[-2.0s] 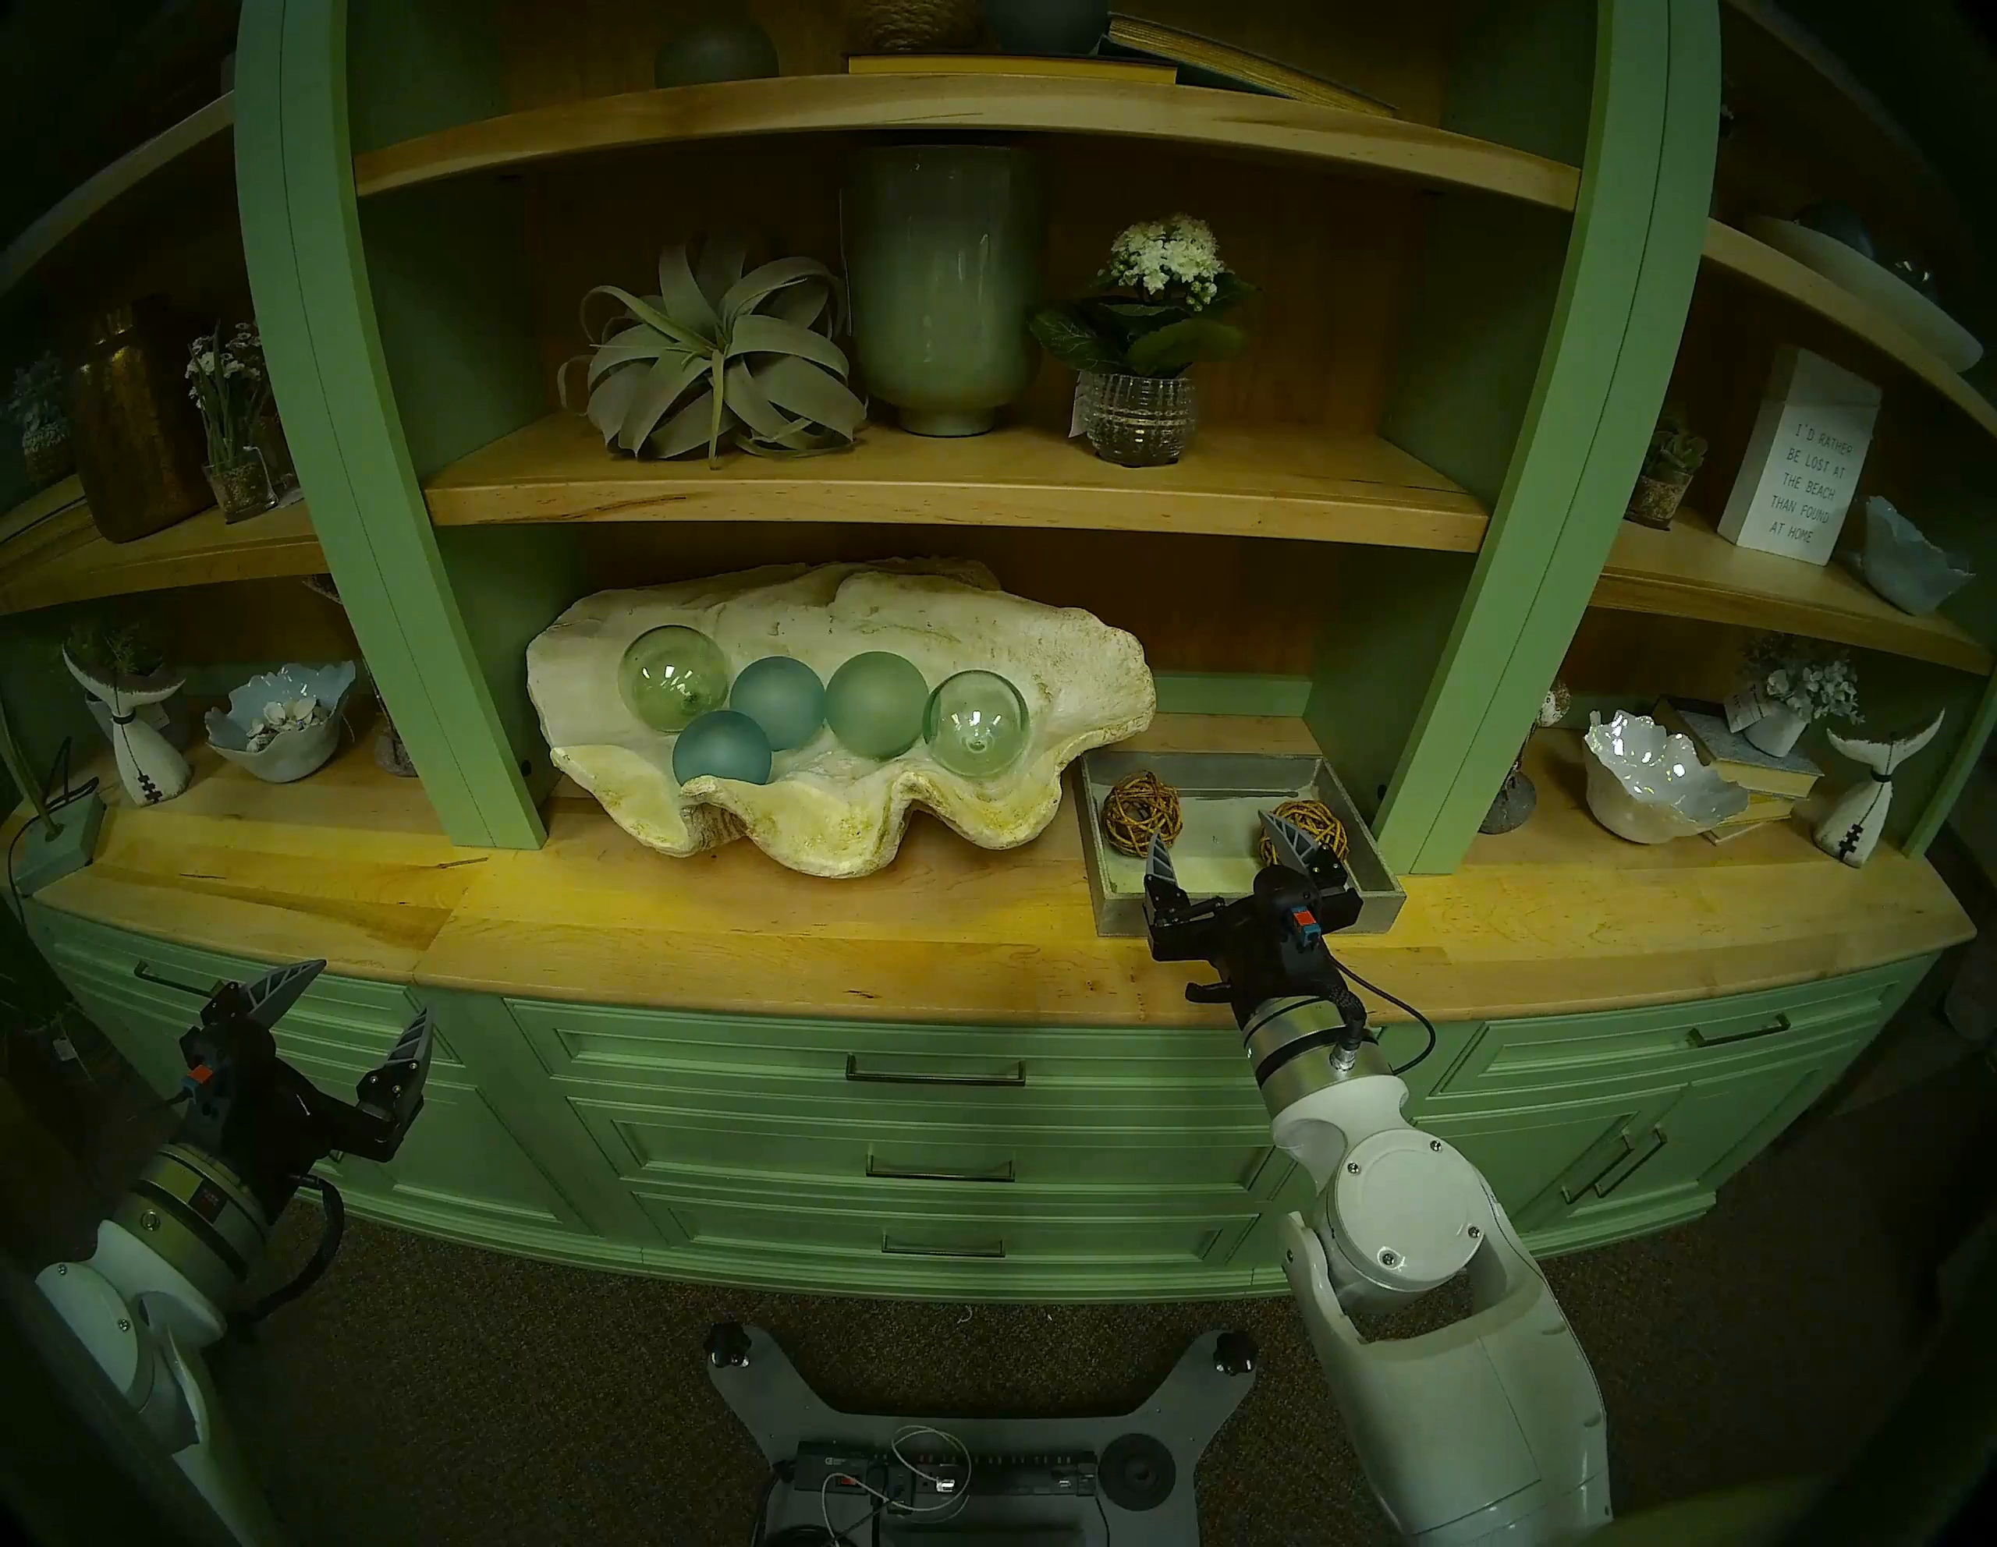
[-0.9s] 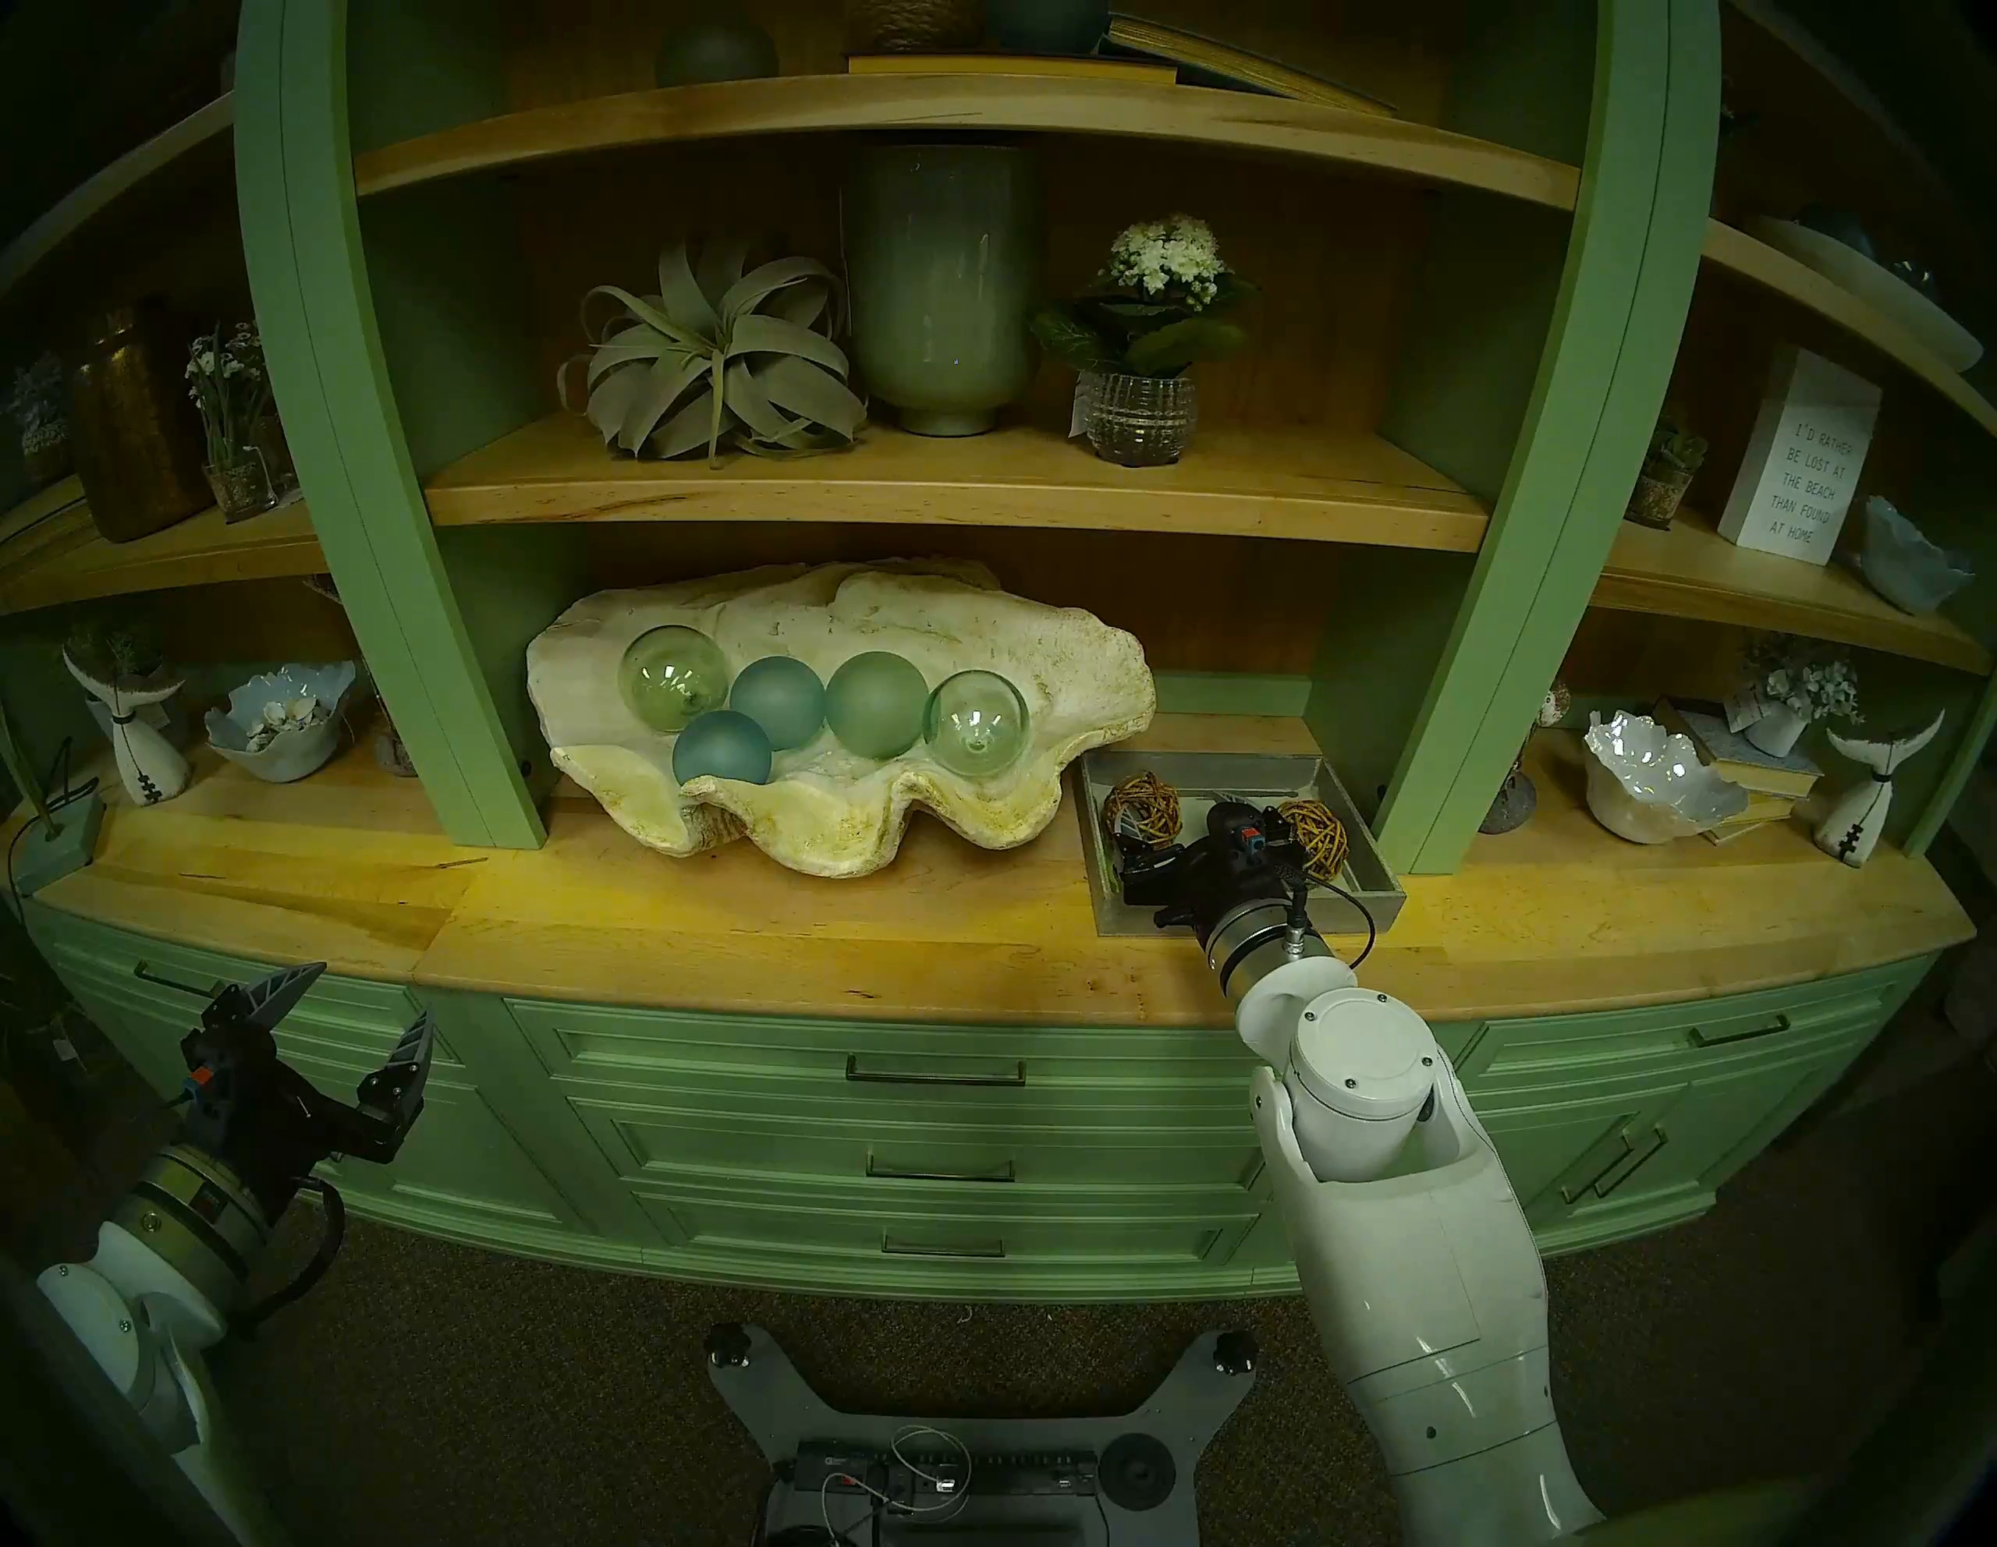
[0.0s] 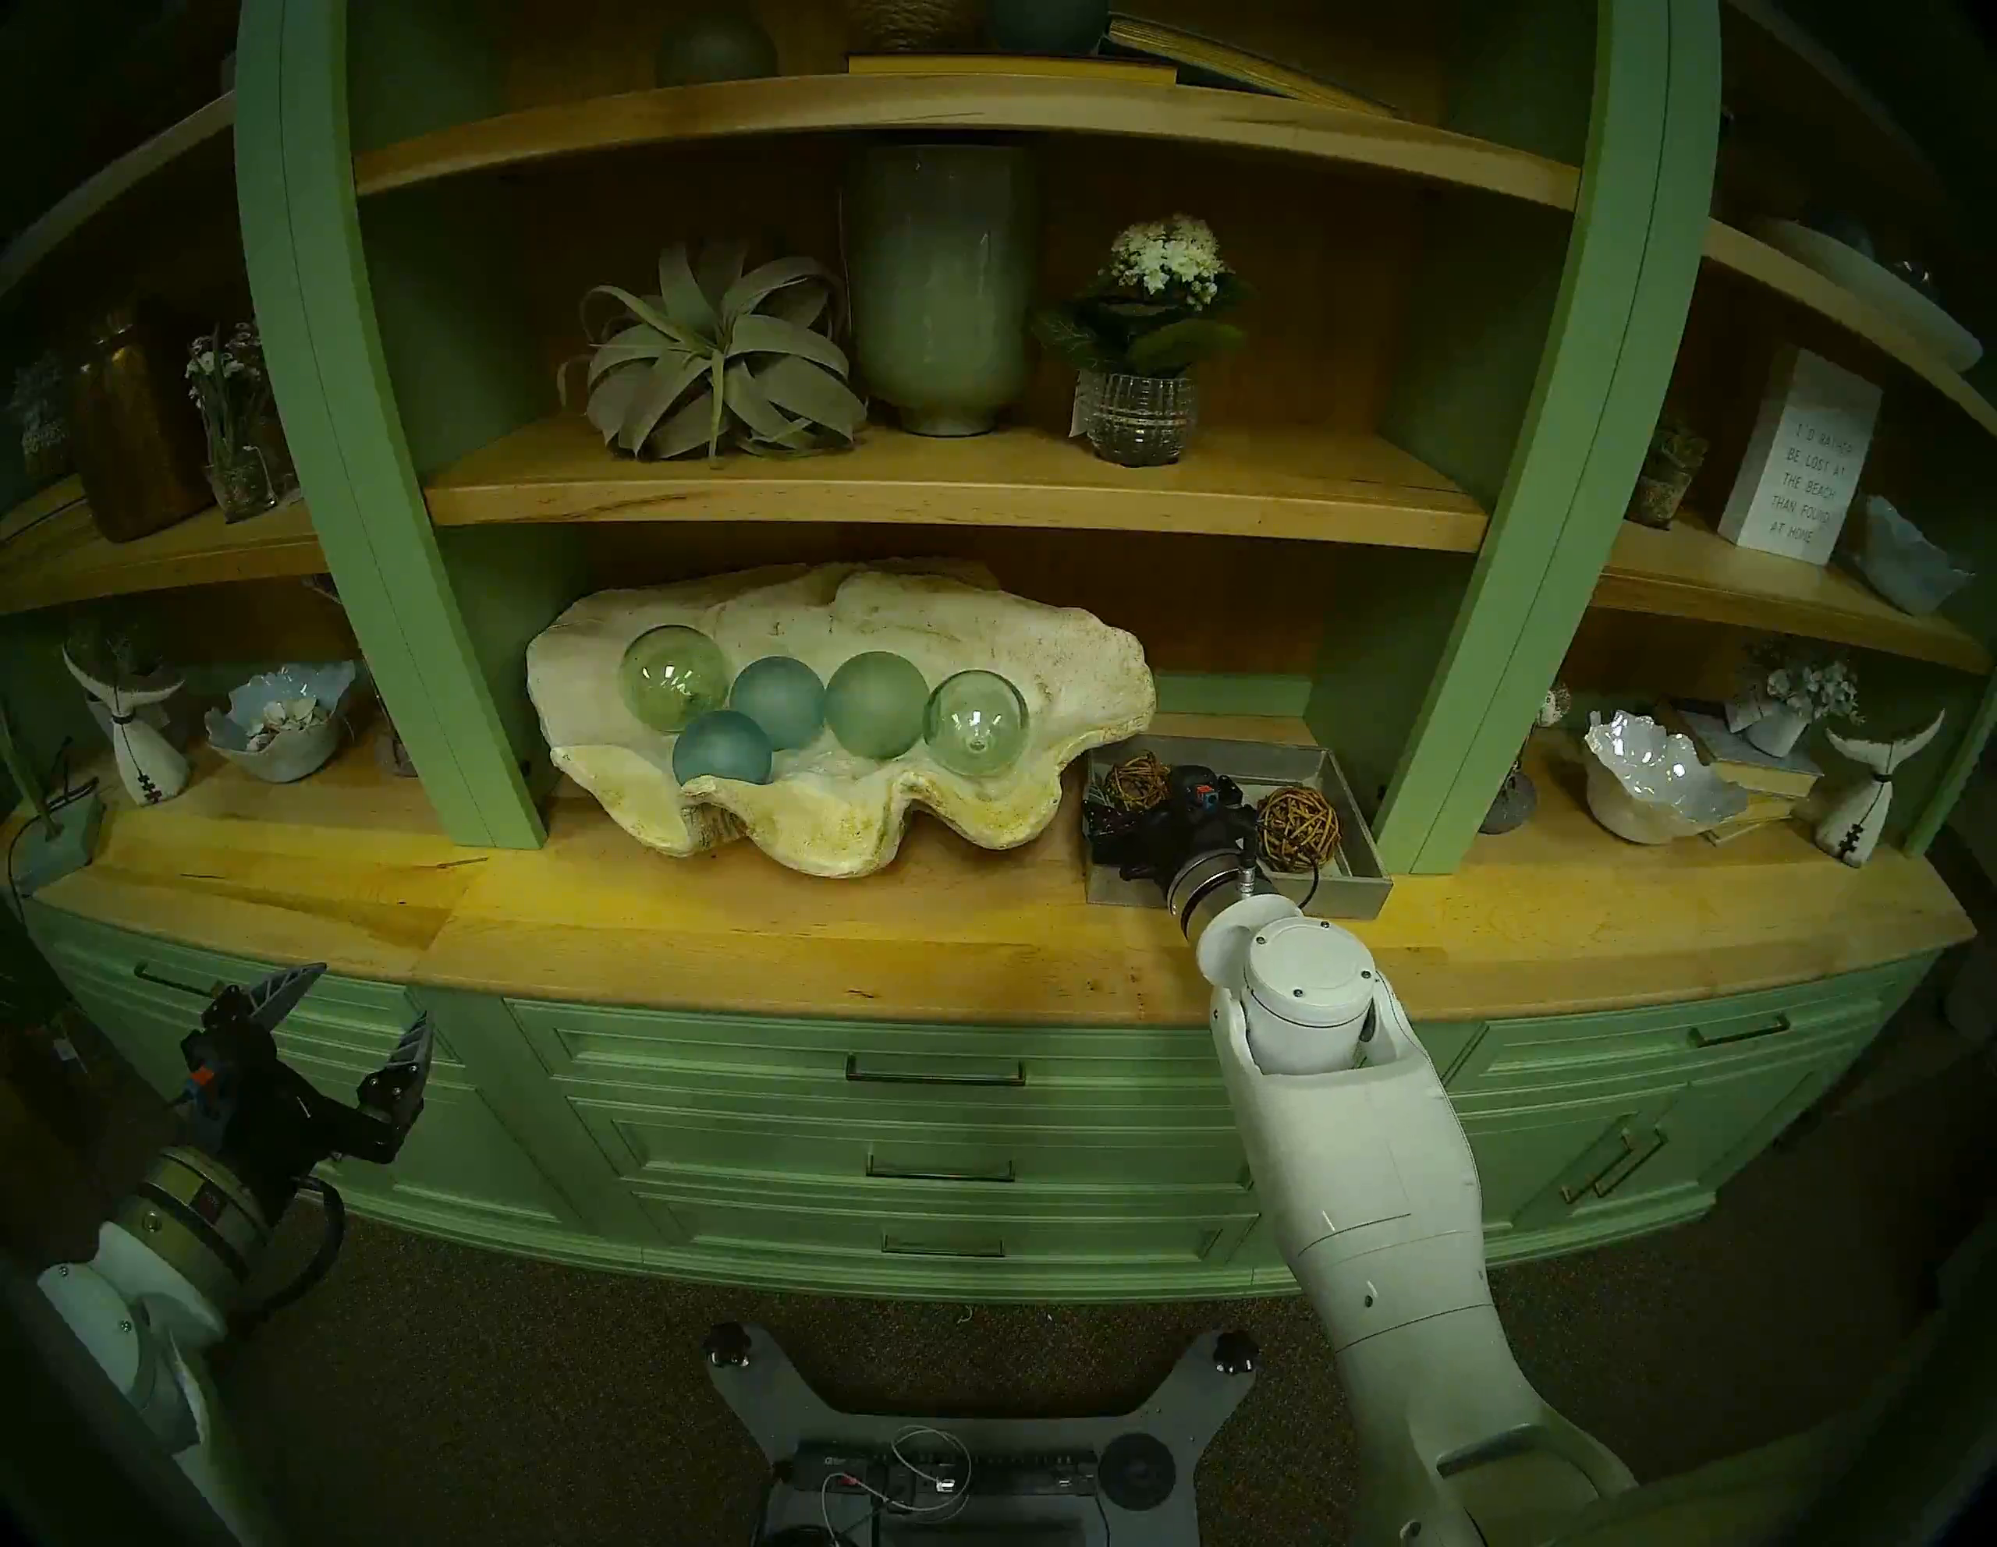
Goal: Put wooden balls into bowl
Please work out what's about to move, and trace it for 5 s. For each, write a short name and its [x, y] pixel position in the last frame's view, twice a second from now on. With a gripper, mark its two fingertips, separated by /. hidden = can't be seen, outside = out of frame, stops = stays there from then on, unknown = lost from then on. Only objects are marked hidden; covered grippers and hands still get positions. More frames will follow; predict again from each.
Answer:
brown wicker ball: [1136, 789] [1137, 786] [1139, 783] [1137, 778] [1138, 773] [1130, 768] [1116, 770] [1124, 775] [1150, 778] [1175, 773] [1188, 758]
robot's right gripper: [1186, 792]/[1106, 807] [1188, 772]/[1106, 777] [1228, 796]/[1148, 798] [1224, 776]/[1145, 781] [1196, 786]/[1122, 793] [1186, 783]/[1116, 791] [1159, 776]/[1096, 789] [1162, 788]/[1124, 796] [1189, 794]/[1158, 801] [1218, 805]/[1187, 813] [1231, 787]/[1198, 796]

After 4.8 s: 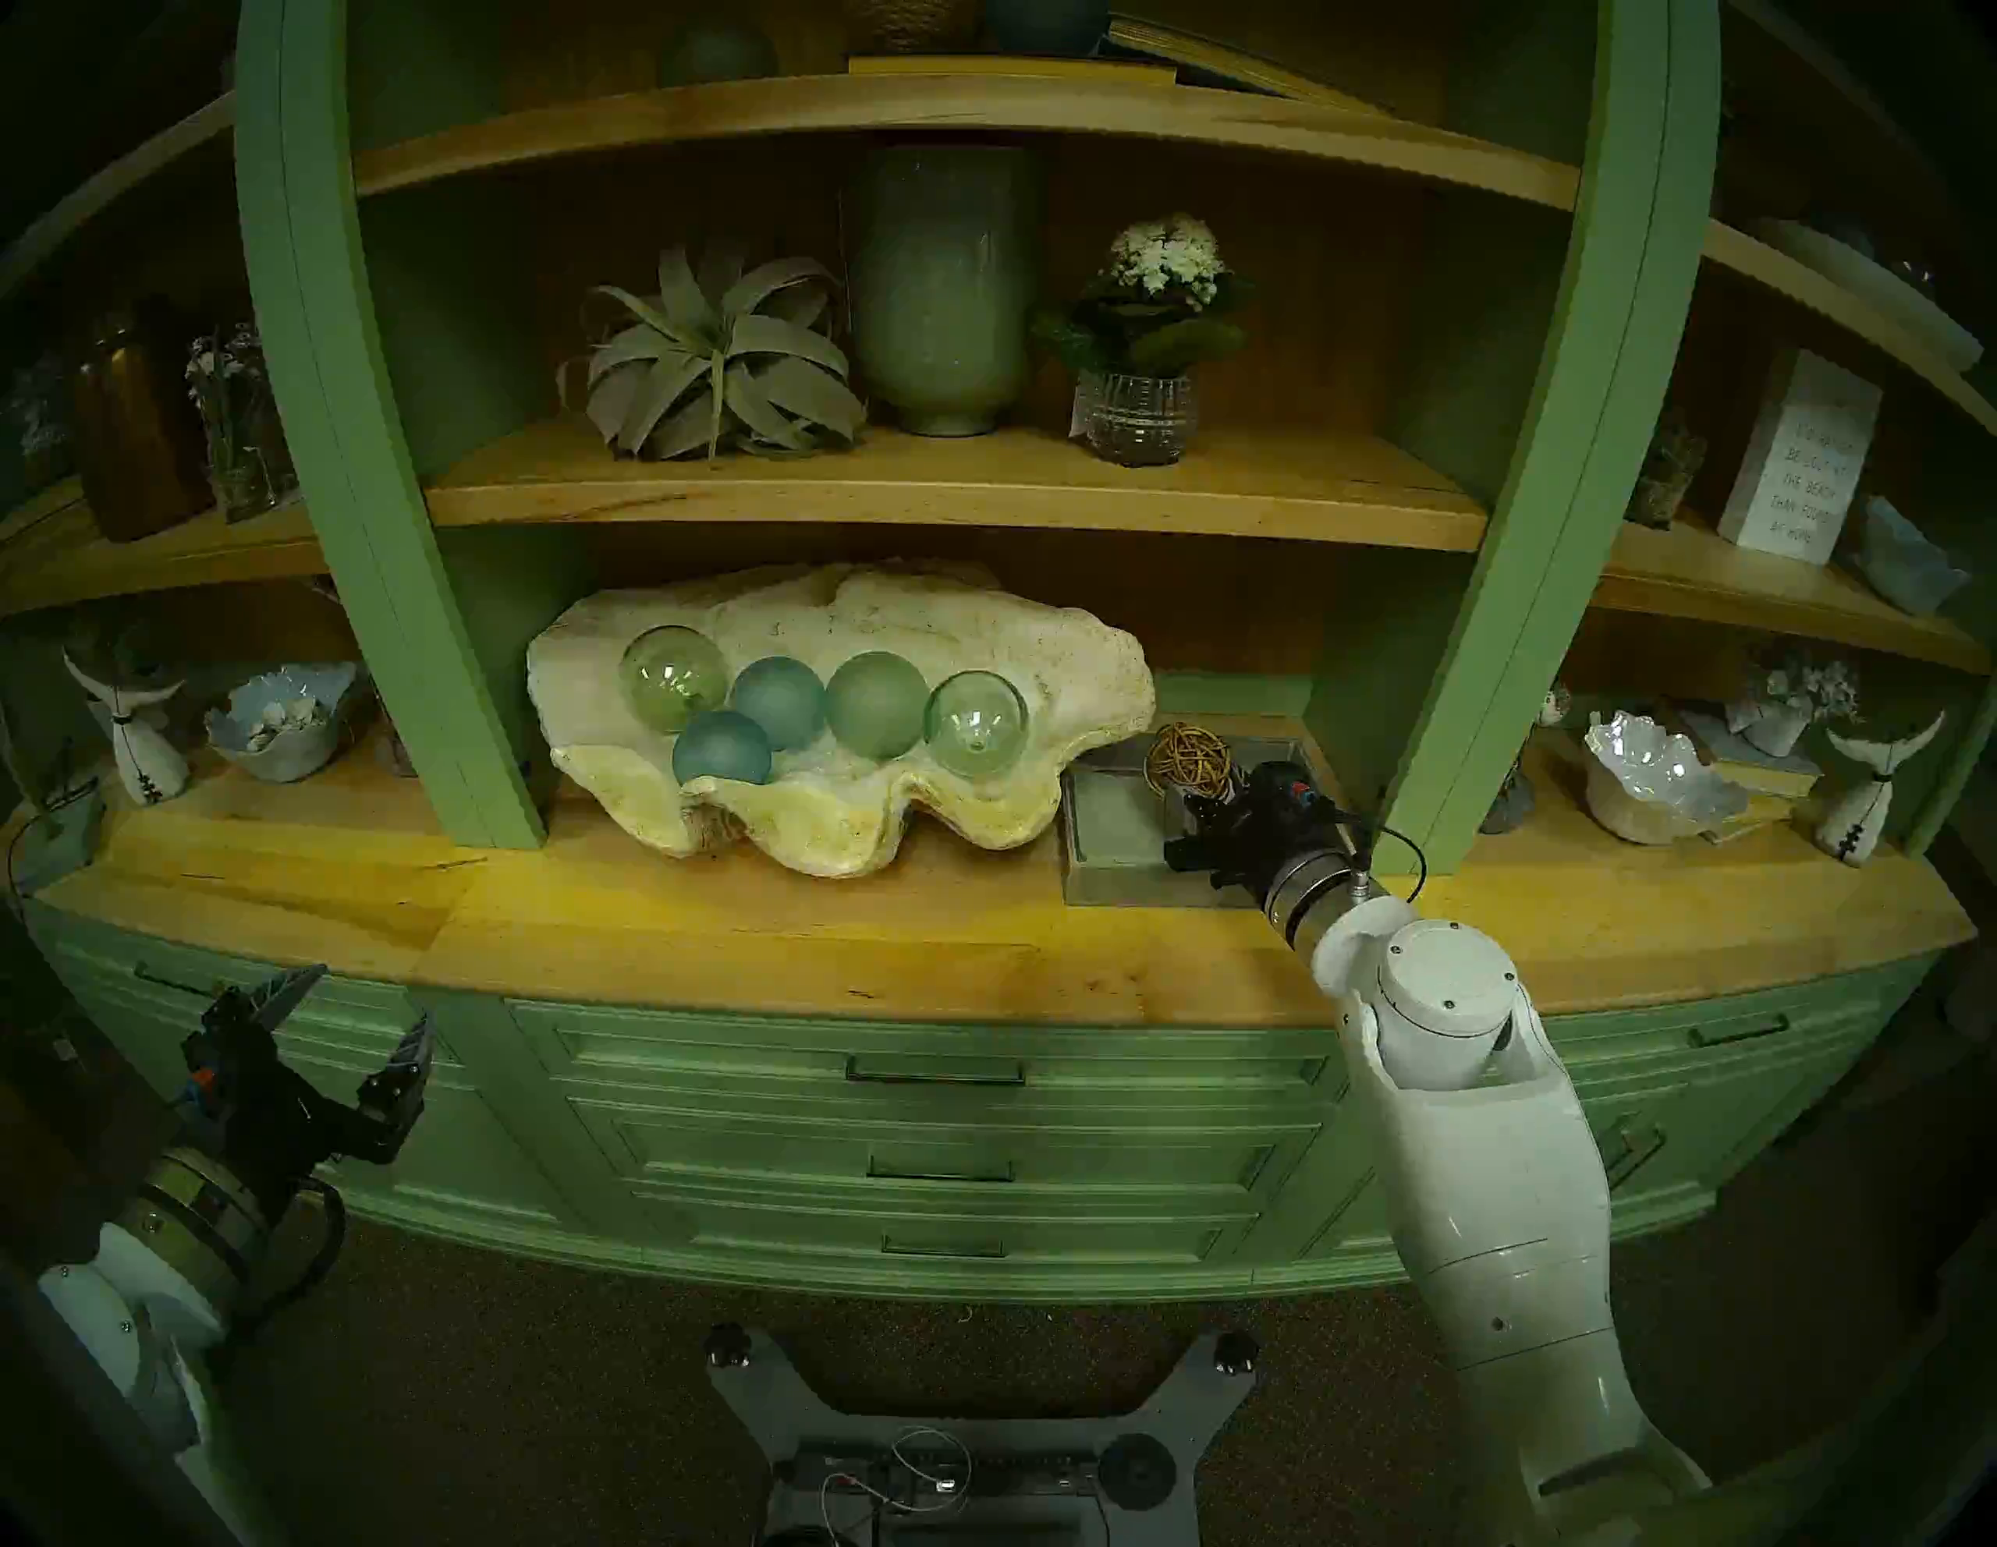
brown wicker ball: [1186, 764] [1194, 744] [1190, 704] [1114, 686] [1020, 721] [966, 717] [976, 724] [992, 763] [1005, 759] [1000, 766] [1000, 775]
robot's right gripper: [1230, 792]/[1199, 801] [1244, 778]/[1209, 788] [1235, 743]/[1196, 755] [1161, 716]/[1120, 732] [1056, 755]/[1020, 772] [1001, 754]/[966, 770] [1013, 751]/[977, 766] [1030, 802]/[994, 817] [1057, 781]/[1009, 800] [1068, 770]/[980, 805] [1081, 742]/[987, 778]

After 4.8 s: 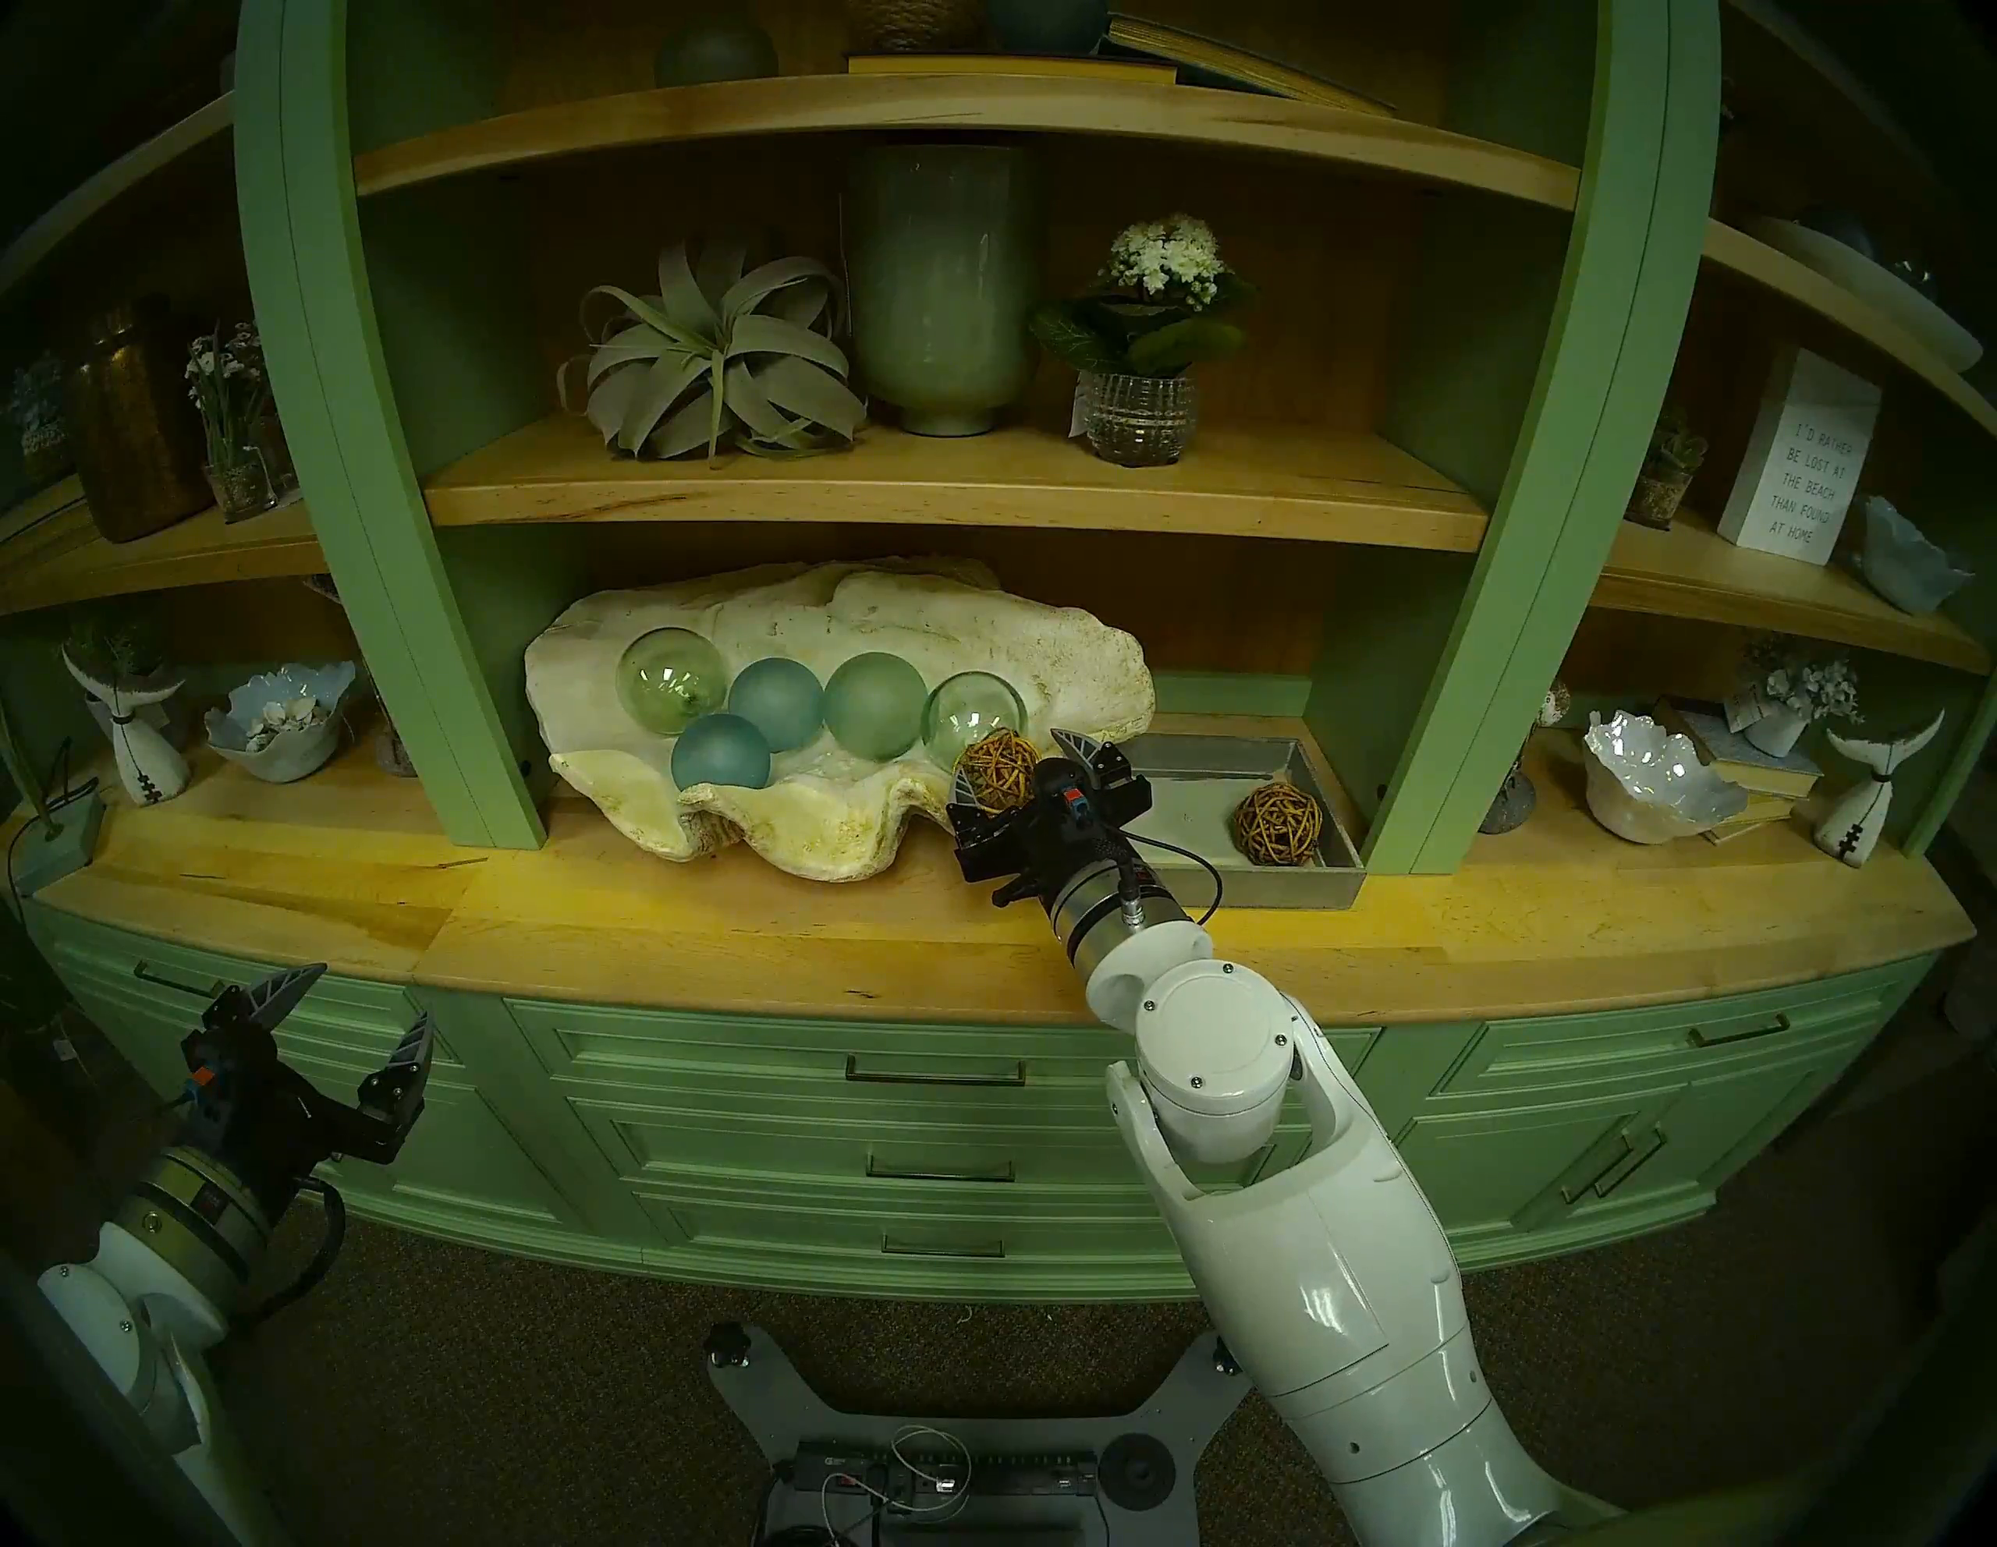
robot's right gripper: [1067, 766]/[979, 802] [1161, 698]/[1060, 729] [1304, 762]/[1201, 777] [1356, 820]/[1262, 820] [1344, 792]/[1253, 789] [1348, 804]/[1260, 796] [1338, 824]/[1252, 810] [1340, 827]/[1254, 813] [1342, 833]/[1258, 817] [1323, 823]/[1247, 808] [1311, 803]/[1276, 795]

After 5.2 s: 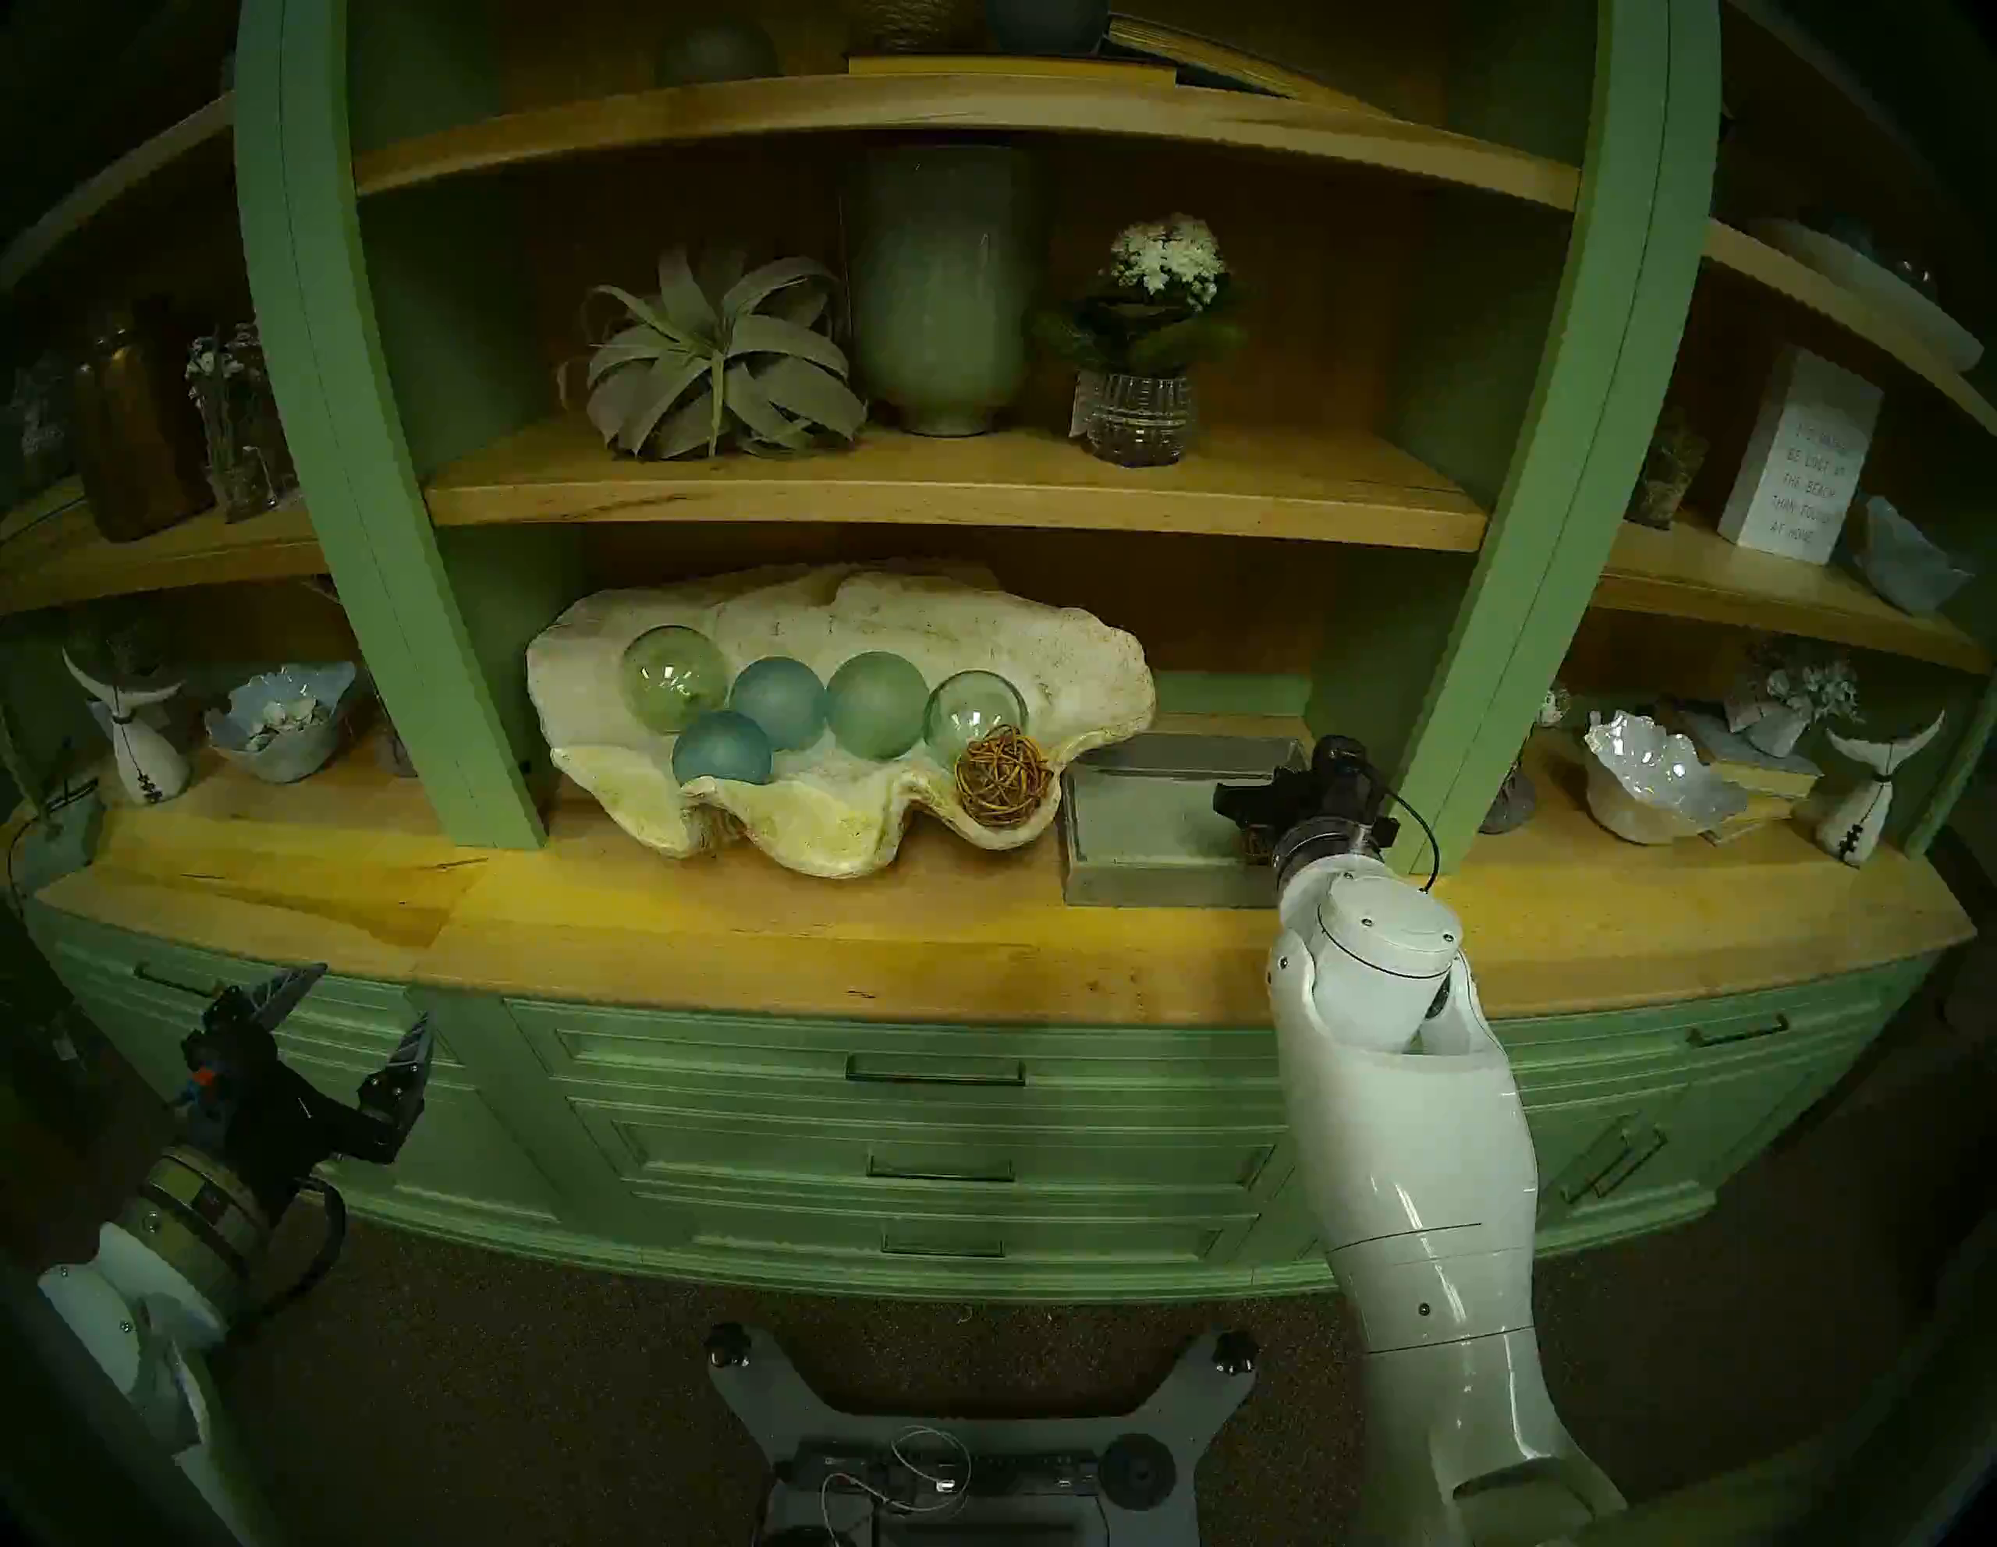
brown wicker ball: [1276, 823] [1276, 823] [1276, 823] hidden hidden hidden [1261, 817] [1273, 770] [1232, 733] [1191, 695] [1148, 661]
robot's right gripper: [1307, 787]/[1281, 782] [1334, 796]/[1257, 783] [1329, 839]/[1243, 820] [1307, 810]/[1222, 793] [1327, 841]/[1243, 822] [1312, 835]/[1232, 817] [1290, 824]/[1242, 816] [1304, 767]/[1253, 763] [1248, 698]/[1189, 705] [1214, 696]/[1157, 707] [1171, 664]/[1117, 678]

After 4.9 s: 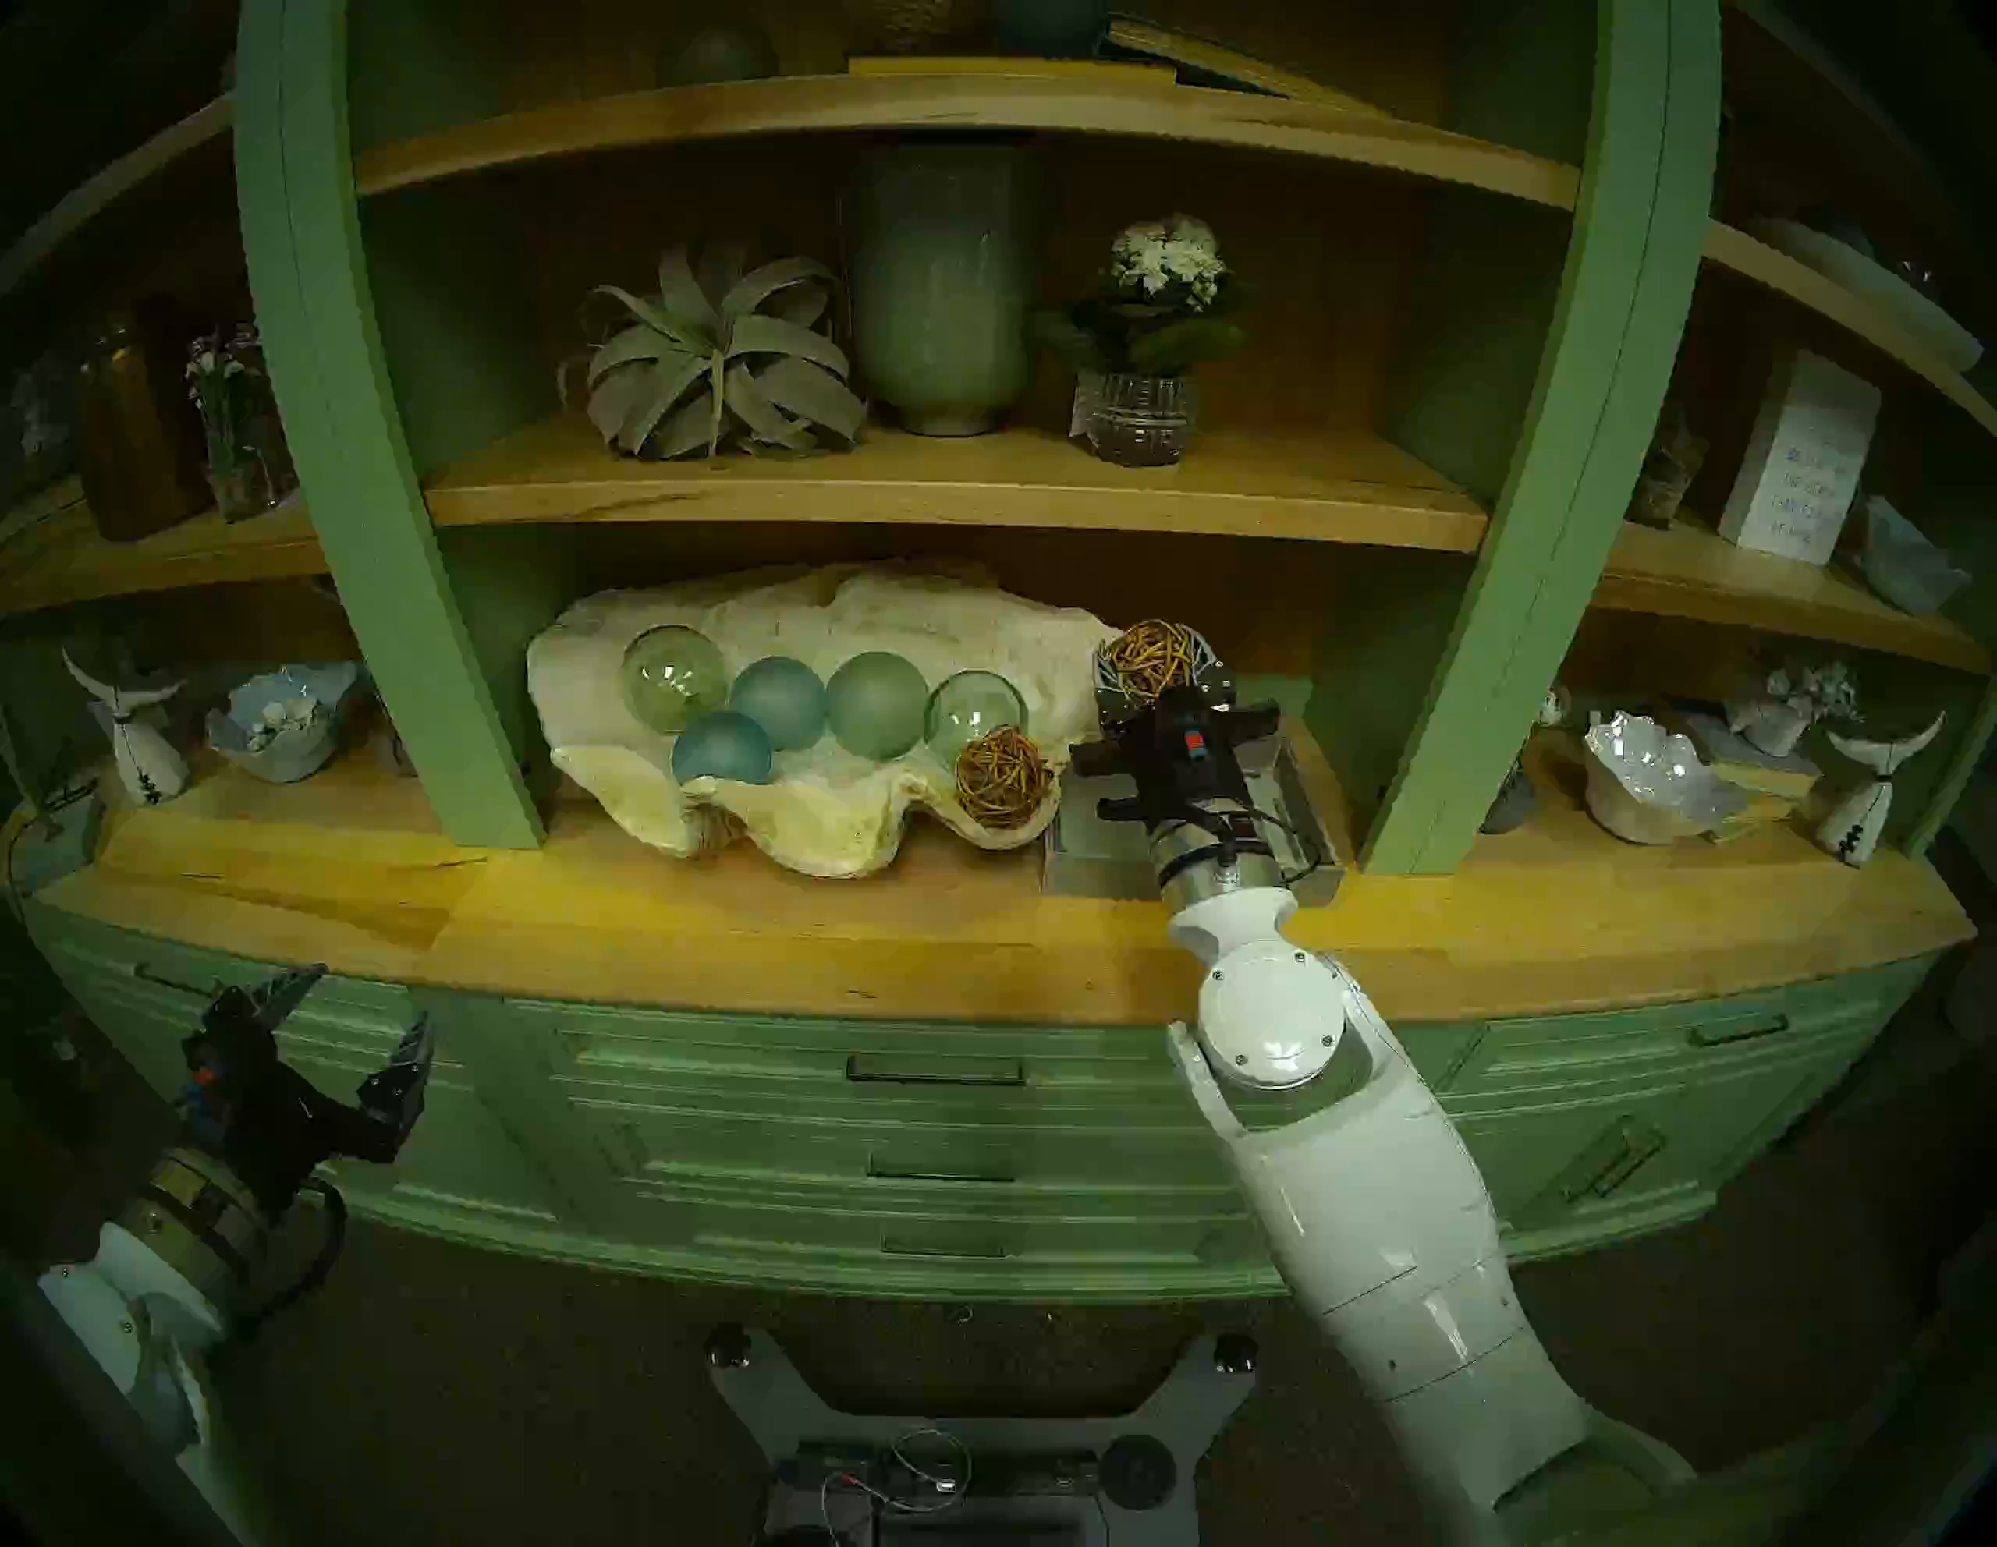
brown wicker ball: [1158, 664] [1108, 649] [1095, 655] [1102, 673] [1098, 668] [1071, 674] [1062, 678] stops
robot's right gripper: [1180, 669]/[1125, 682] [1137, 652]/[1084, 666] [1122, 659]/[1071, 672] [1127, 678]/[1076, 689] [1125, 671]/[1074, 683] [1131, 677]/[1048, 697] [1146, 652]/[1053, 678] [1200, 626]/[1100, 648] [1271, 693]/[1167, 706] [1294, 796]/[1190, 807] [1358, 876]/[1247, 884]

